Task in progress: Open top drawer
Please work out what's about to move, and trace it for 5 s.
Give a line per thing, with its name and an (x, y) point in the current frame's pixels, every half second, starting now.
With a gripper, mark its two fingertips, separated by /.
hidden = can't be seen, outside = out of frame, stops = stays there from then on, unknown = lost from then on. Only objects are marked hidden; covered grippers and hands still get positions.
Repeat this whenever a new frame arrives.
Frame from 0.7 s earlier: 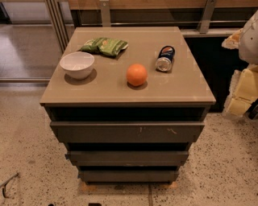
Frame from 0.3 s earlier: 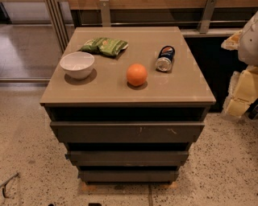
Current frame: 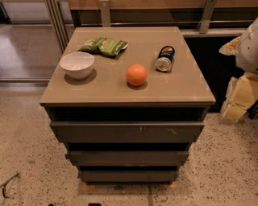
robot gripper with yellow fingers: (220, 51)/(224, 122) (201, 79)/(202, 146) (190, 95)/(191, 158) (184, 103)/(186, 164) (179, 109)/(181, 170) (173, 114)/(175, 173) (169, 115)/(170, 172) (164, 115)/(165, 170) (161, 115)/(163, 166) (158, 114)/(160, 162) (157, 114)/(160, 161)

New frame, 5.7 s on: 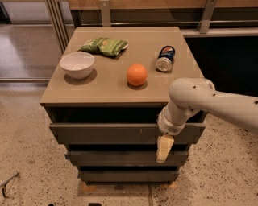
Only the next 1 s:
robot gripper with yellow fingers: (158, 116)/(159, 162) (161, 121)/(165, 168) (164, 126)/(170, 178)

